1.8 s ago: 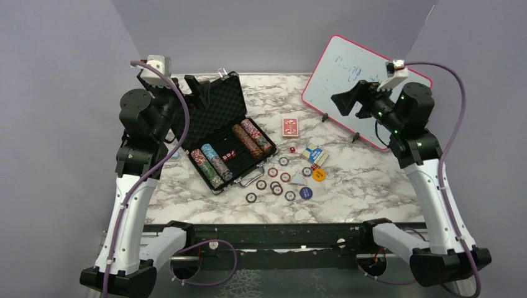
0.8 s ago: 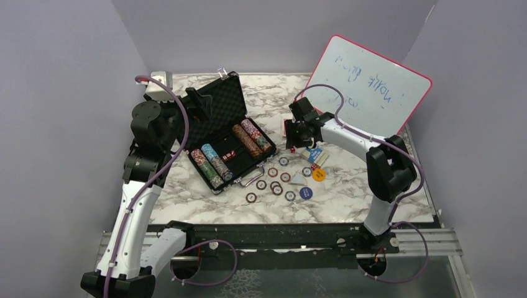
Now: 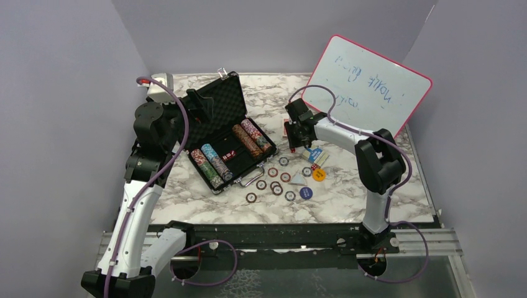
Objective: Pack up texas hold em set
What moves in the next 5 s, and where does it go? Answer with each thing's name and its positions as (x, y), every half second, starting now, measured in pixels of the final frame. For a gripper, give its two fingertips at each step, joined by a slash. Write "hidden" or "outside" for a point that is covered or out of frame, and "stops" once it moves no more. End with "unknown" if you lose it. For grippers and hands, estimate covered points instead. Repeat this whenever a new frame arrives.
red die: (292, 150) (290, 148) (288, 147) hidden hidden hidden hidden hidden hidden (236, 151) (236, 151)
robot's left gripper: (186, 101)/(211, 98) (186, 101)/(212, 98) (184, 104)/(210, 100) (179, 126)/(203, 117) (175, 130)/(199, 120) (177, 130)/(201, 120) (171, 131)/(195, 120) stops
robot's right gripper: (291, 147)/(296, 146) (289, 150)/(294, 148) (283, 142)/(286, 141) (241, 139)/(243, 137) (236, 149)/(238, 147) (236, 150)/(239, 149) (235, 151)/(239, 149) (235, 150)/(238, 148) (234, 152)/(240, 148) (235, 147)/(240, 144) (230, 148)/(239, 143)

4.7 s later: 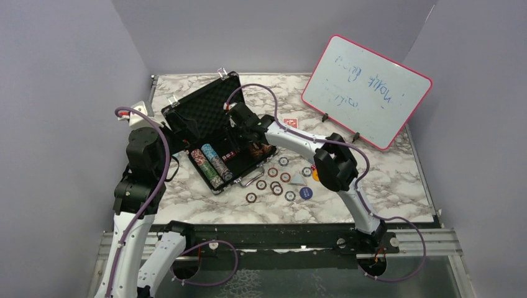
robot's right gripper: (233, 148)/(241, 144) (228, 149)/(239, 143) (229, 153)/(239, 148) (228, 154)/(238, 149) (233, 147)/(245, 141) (295, 141)/(303, 142) (312, 161)/(320, 163) (314, 163)/(320, 165) (313, 165)/(317, 167) (297, 149)/(301, 150) (241, 141)/(244, 140)

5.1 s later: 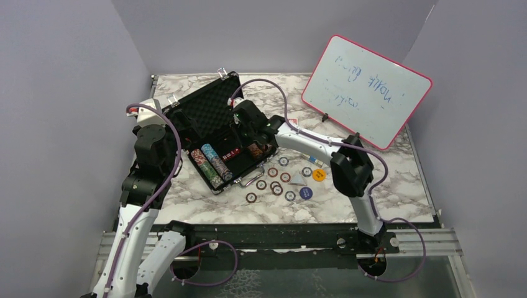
red card deck: (290, 127) (290, 127) (290, 127) (290, 127) (290, 127) (290, 127) (290, 127) (290, 127) (286, 121) (269, 115) (247, 134)
robot's left gripper: (168, 129)/(194, 120) (167, 129)/(193, 119) (167, 129)/(193, 119) (167, 130)/(192, 120) (166, 130)/(192, 120) (166, 130)/(192, 120) (170, 130)/(196, 122) (172, 130)/(198, 121) (177, 130)/(202, 122) (201, 130)/(222, 122) (224, 137)/(238, 129)
robot's right gripper: (239, 142)/(241, 140) (238, 146)/(241, 145) (240, 148)/(242, 147) (240, 148)/(243, 145) (237, 145)/(242, 142) (249, 133)/(259, 130) (279, 129)/(299, 130) (284, 133)/(301, 133) (282, 133)/(296, 131) (264, 123)/(275, 116) (245, 151)/(251, 138)

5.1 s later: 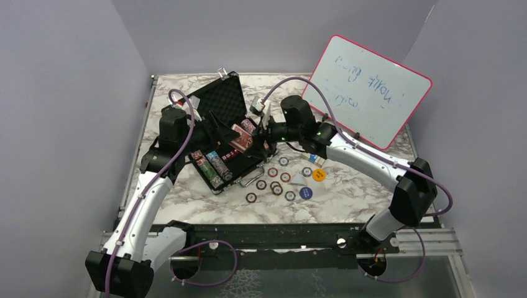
red card deck: (242, 138) (240, 140) (227, 140) (218, 141) (219, 139) (224, 139) (228, 141) stops
robot's left gripper: (227, 140)/(239, 134) (235, 140)/(238, 139) (224, 137)/(227, 135) (213, 146)/(215, 143) (214, 137)/(217, 134) (218, 139)/(220, 136) (223, 138)/(225, 135) (215, 146)/(226, 134) (213, 146)/(223, 138) (218, 139)/(229, 133) (220, 131)/(239, 127)
robot's right gripper: (244, 152)/(250, 138) (242, 155)/(246, 139) (252, 159)/(263, 144) (265, 143)/(283, 138) (268, 142)/(286, 136) (272, 141)/(289, 135) (272, 140)/(289, 135) (273, 140)/(290, 134) (273, 140)/(289, 134) (284, 144)/(302, 142) (309, 152)/(332, 149)

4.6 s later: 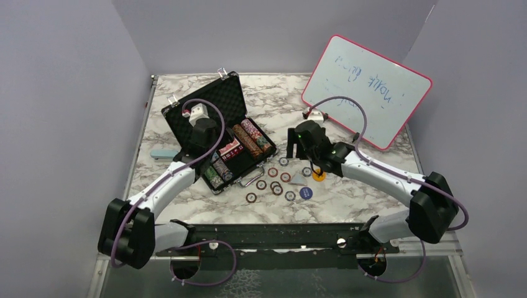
blue card deck box: hidden (315, 155) (316, 153) (317, 151) (317, 148) (314, 148) (313, 149) (311, 147) (291, 137) (270, 140) (263, 149)
robot's left gripper: (219, 136)/(231, 131) (220, 131)/(240, 127) (223, 123)/(243, 122) (223, 126)/(244, 126) (223, 126)/(244, 126) (224, 127)/(245, 127) (225, 127)/(246, 127) (226, 128)/(246, 128) (233, 127)/(251, 123) (255, 140)/(265, 133) (261, 144)/(262, 143)
robot's right gripper: (289, 147)/(308, 147) (309, 155)/(331, 150) (308, 158)/(329, 150) (308, 151)/(329, 145) (308, 151)/(328, 145) (302, 152)/(321, 147) (305, 160)/(324, 153) (302, 156)/(315, 150) (288, 146)/(299, 138) (274, 151)/(281, 138) (268, 162)/(273, 148)

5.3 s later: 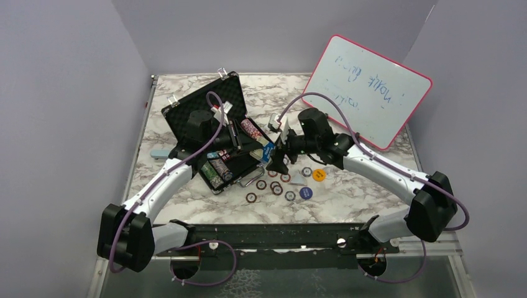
blue card deck box: (263, 151) (245, 147) (236, 152) (238, 158) (239, 159) stops
robot's left gripper: (260, 146)/(262, 145) (233, 142)/(235, 140) (233, 152)/(236, 149) (234, 154)/(237, 151) (234, 159)/(242, 152) (225, 165)/(238, 152) (225, 153)/(237, 146) (224, 124)/(241, 120) (222, 120)/(241, 118) stops
robot's right gripper: (266, 167)/(273, 146) (270, 157)/(283, 138) (271, 157)/(287, 144) (271, 157)/(287, 144) (271, 157)/(287, 144) (270, 155)/(286, 142) (274, 153)/(292, 144) (289, 172)/(309, 166) (287, 186)/(306, 179) (288, 182)/(304, 178) (289, 178)/(303, 174)

